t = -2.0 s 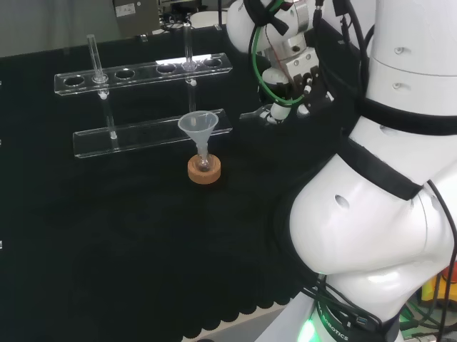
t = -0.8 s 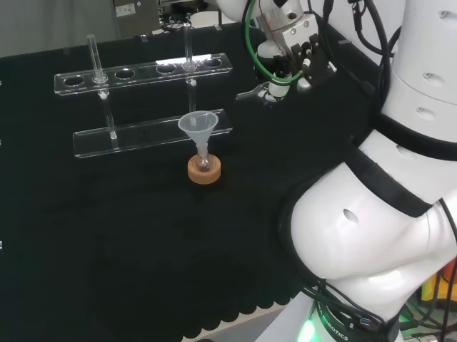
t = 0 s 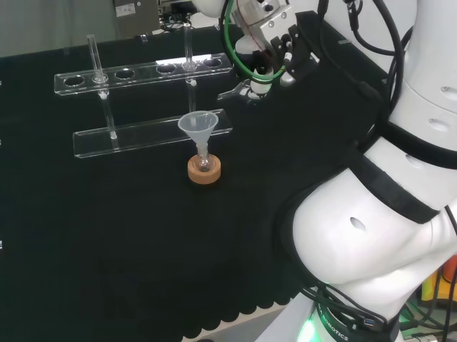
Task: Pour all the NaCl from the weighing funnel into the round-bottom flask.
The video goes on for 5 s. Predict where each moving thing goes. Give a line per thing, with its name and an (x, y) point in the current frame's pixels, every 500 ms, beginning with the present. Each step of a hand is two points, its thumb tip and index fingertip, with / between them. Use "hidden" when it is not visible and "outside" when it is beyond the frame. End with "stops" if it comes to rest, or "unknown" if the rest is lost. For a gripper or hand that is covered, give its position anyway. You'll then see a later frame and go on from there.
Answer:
clear glass weighing funnel: (238, 92) (228, 97) (226, 100) (224, 102) (223, 105) (221, 106) (219, 107) (218, 106) stops
robot hand: (254, 96)/(246, 90) (244, 100)/(236, 95) (242, 102)/(234, 97) (241, 104)/(232, 98) (239, 105)/(229, 100) (237, 106)/(227, 100) (234, 106)/(225, 100) (231, 105)/(223, 100) (229, 104)/(221, 99) stops

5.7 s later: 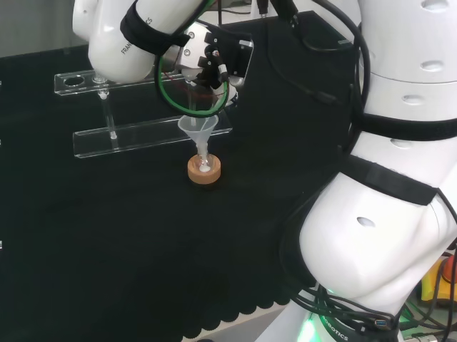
robot hand: (226, 103)/(218, 98) (224, 104)/(216, 98) (223, 104)/(214, 98) (221, 104)/(213, 98) (219, 104)/(211, 98) (218, 103)/(210, 98) stops

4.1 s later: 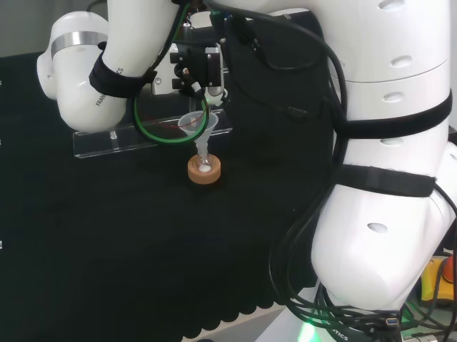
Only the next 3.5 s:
clear glass weighing funnel: (206, 104) (206, 104) (207, 104) (208, 103) (210, 102) (214, 99) (217, 96) (220, 93)
robot hand: (215, 102)/(208, 97) (214, 102)/(207, 97) (215, 102)/(208, 97) (218, 101)/(210, 96) (220, 100)/(212, 94) (225, 97)/(217, 92) (230, 94)/(222, 89) (234, 92)/(226, 87)

